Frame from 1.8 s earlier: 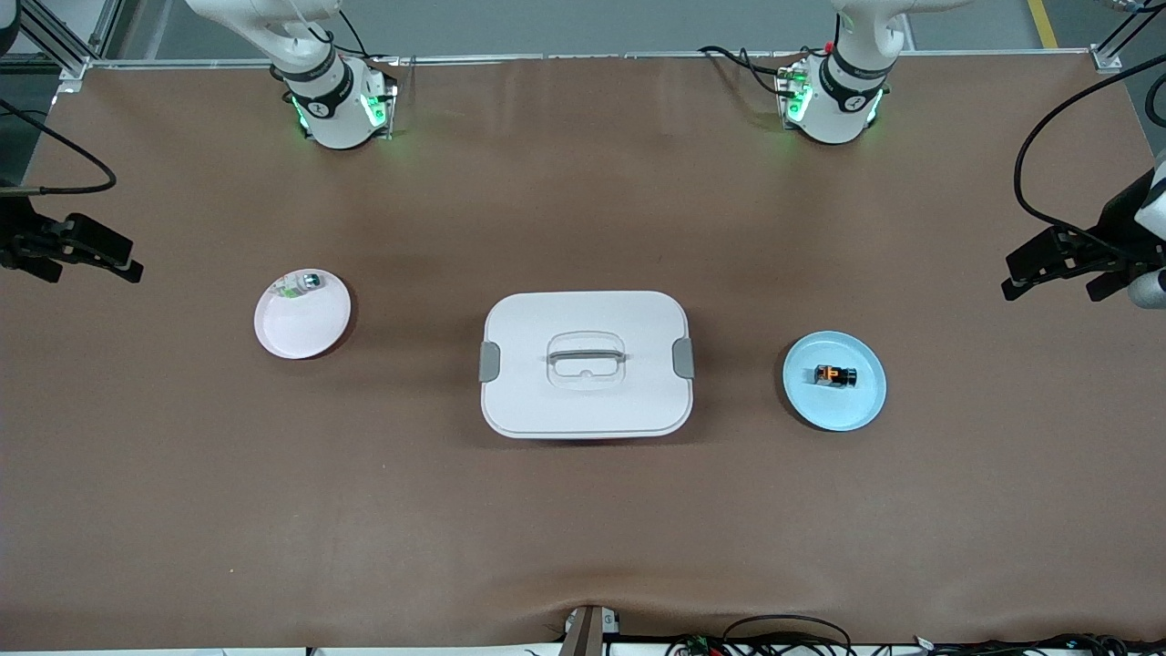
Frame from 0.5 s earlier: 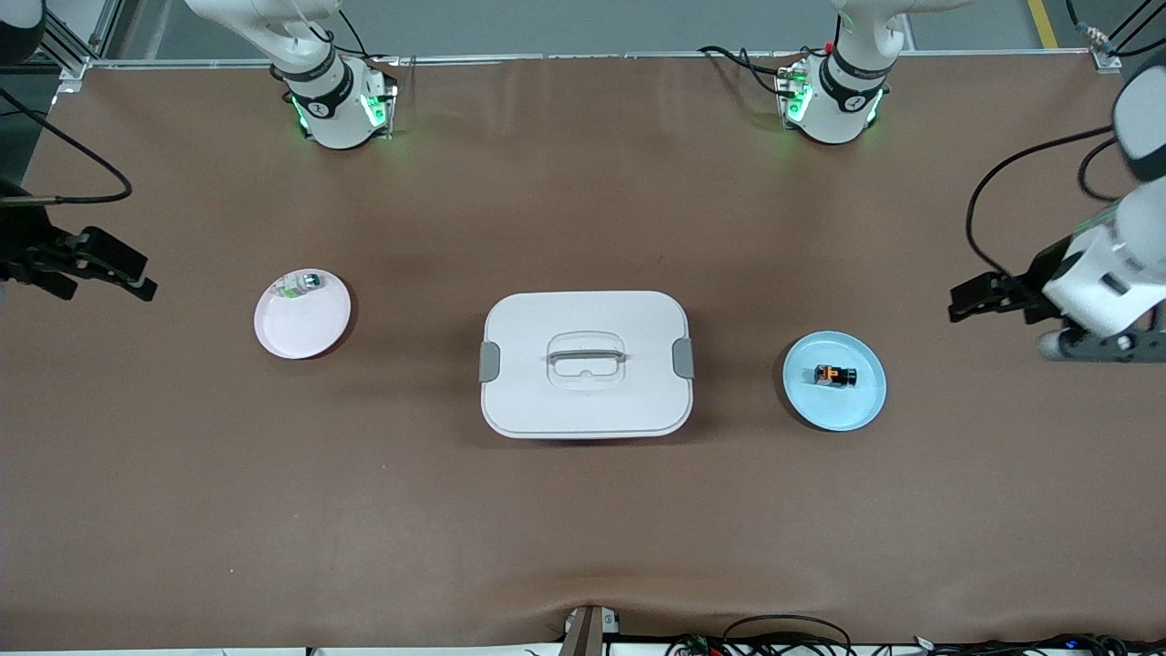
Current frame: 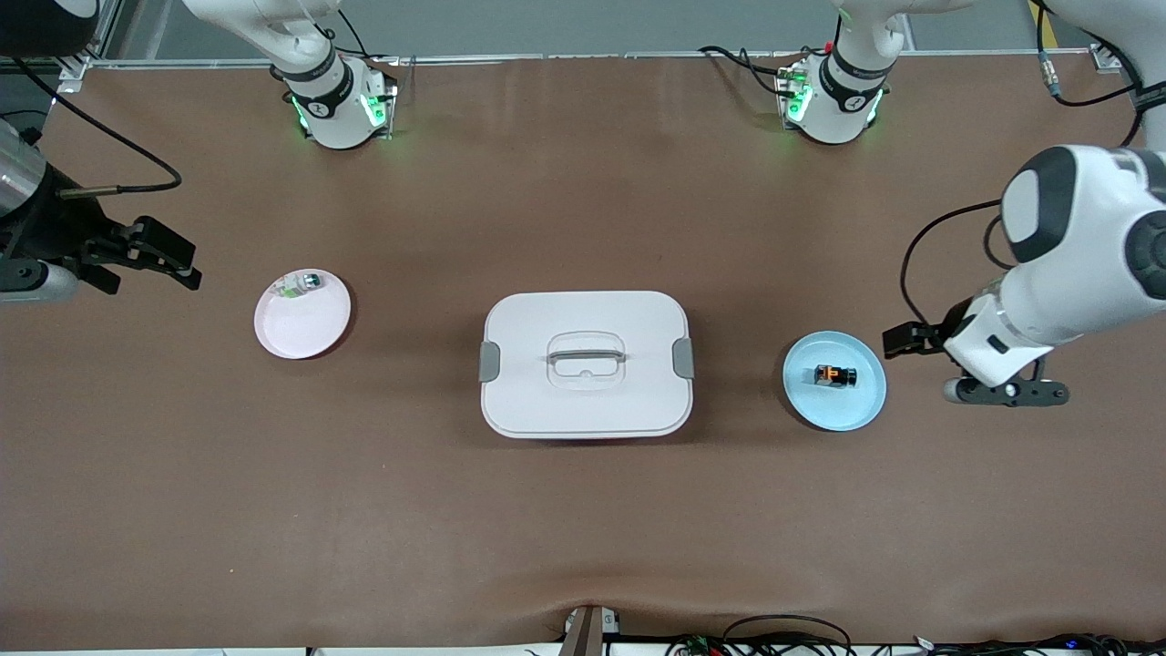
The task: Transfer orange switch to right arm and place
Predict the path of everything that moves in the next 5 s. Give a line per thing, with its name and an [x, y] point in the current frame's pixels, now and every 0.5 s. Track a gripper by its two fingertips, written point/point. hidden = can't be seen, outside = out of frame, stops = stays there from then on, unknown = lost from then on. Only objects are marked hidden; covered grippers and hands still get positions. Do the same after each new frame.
orange and black switch: [834, 375] [834, 375] [834, 375] [834, 375] [834, 375] [834, 375] [834, 375] [834, 375] [839, 367] [839, 335] [797, 286]
robot's left gripper: [889, 353]/[950, 356] [845, 361]/[901, 363] [825, 368]/[877, 370] [820, 370]/[871, 373] [813, 371]/[861, 375] [809, 372]/[857, 376] [810, 375]/[854, 379] [814, 379]/[850, 382] [835, 381]/[873, 381] [830, 338]/[867, 328] [783, 291]/[814, 271]
robot's right gripper: [120, 287]/[195, 283] [122, 276]/[196, 272] [120, 272]/[194, 268] [120, 261]/[194, 257] [119, 261]/[193, 258] [119, 261]/[193, 258] [109, 262]/[183, 260] [101, 268]/[178, 267] [123, 267]/[198, 264] [155, 261]/[223, 261] [221, 237]/[277, 231]

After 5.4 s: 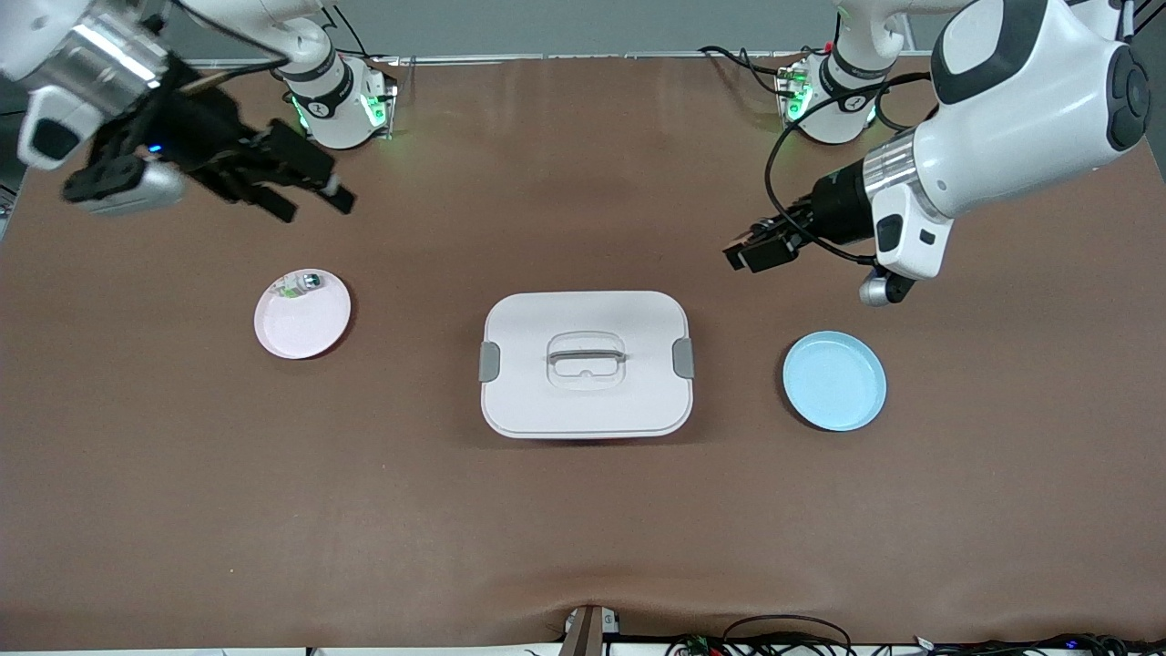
orange and black switch: [741, 250] [675, 241] [625, 237] [596, 232] [584, 230] [578, 232] [579, 235] [579, 235] [579, 235] [578, 235] [566, 238]
robot's left gripper: [728, 259]/[754, 233] [665, 258]/[684, 224] [606, 248]/[626, 213] [590, 250]/[609, 213] [572, 243]/[591, 208] [570, 247]/[590, 211] [570, 250]/[589, 214] [569, 249]/[588, 213] [568, 249]/[587, 213] [568, 249]/[587, 213] [571, 252]/[596, 205]
robot's right gripper: [300, 215]/[354, 206] [442, 158]/[488, 140] [520, 143]/[567, 117] [517, 184]/[568, 173] [532, 201]/[584, 193] [547, 226]/[601, 219] [545, 242]/[600, 236] [548, 244]/[601, 239] [574, 242]/[598, 240] [574, 242]/[598, 240] [564, 248]/[590, 245]

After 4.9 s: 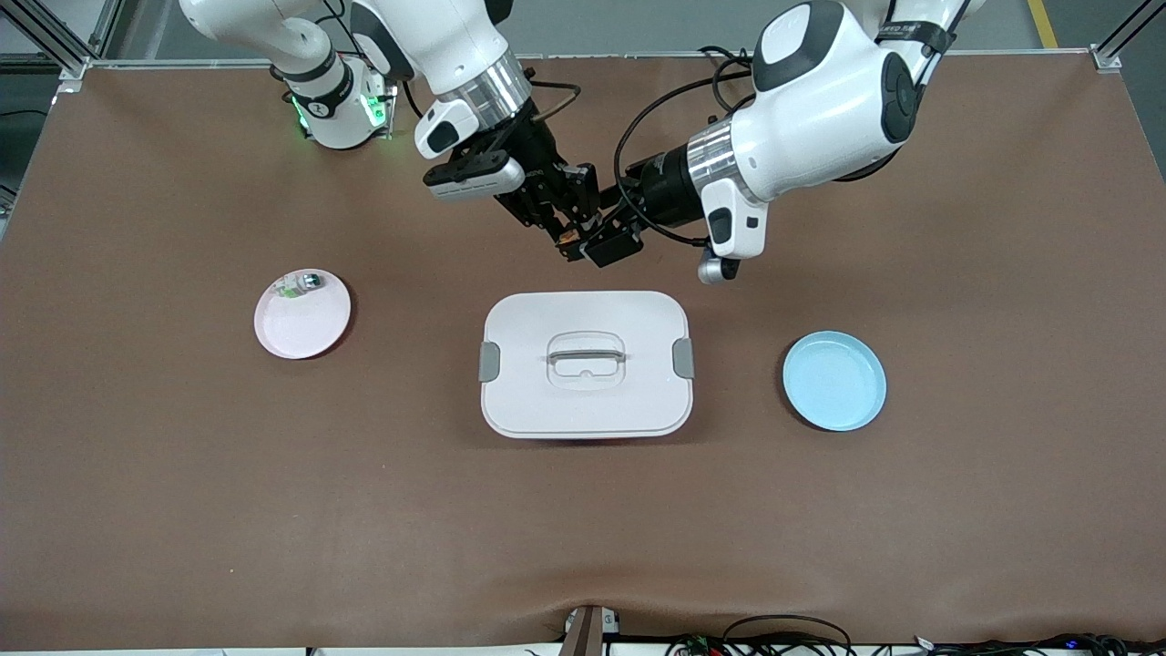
orange and black switch: [574, 237] [531, 242] [489, 244] [419, 262] [356, 275] [322, 281] [312, 290] [302, 300] [299, 306] stops
robot's left gripper: [569, 251]/[594, 204] [597, 245]/[630, 204] [681, 240]/[735, 218] [804, 240]/[871, 238] [939, 251]/[1008, 254] [991, 249]/[1064, 255] [999, 254]/[1071, 261] [998, 259]/[1070, 261] [976, 259]/[1047, 260] [976, 260]/[1050, 261] [975, 270]/[1049, 271]
robot's right gripper: [568, 246]/[593, 244] [521, 254]/[548, 244] [480, 256]/[501, 239] [425, 272]/[441, 252] [366, 285]/[377, 264] [339, 288]/[348, 267] [329, 293]/[336, 273] [294, 312]/[301, 294] [303, 320]/[310, 302] [306, 321]/[312, 303] [293, 337]/[310, 298]

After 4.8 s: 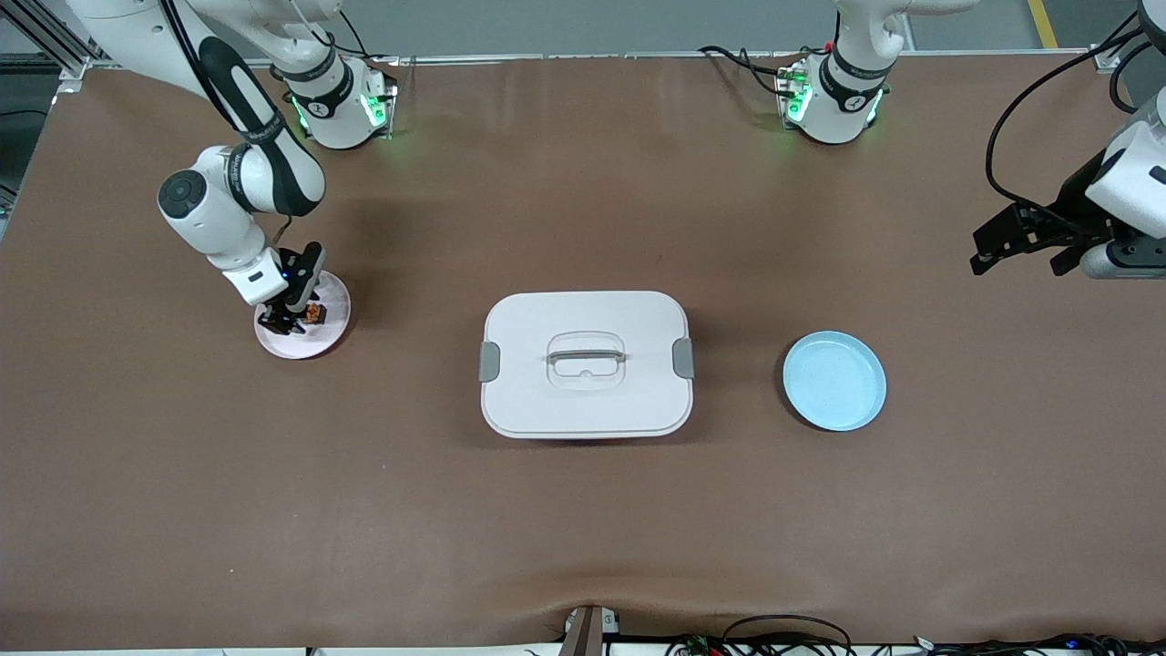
robot's right gripper: [299, 331]/[311, 301] [290, 336]/[310, 295] [263, 313]/[299, 275] [205, 276]/[259, 253] [140, 244]/[204, 240] [60, 219]/[130, 223] [106, 217]/[178, 216] [117, 211]/[190, 214] [99, 191]/[173, 197] [98, 209]/[173, 211] [66, 211]/[141, 214]

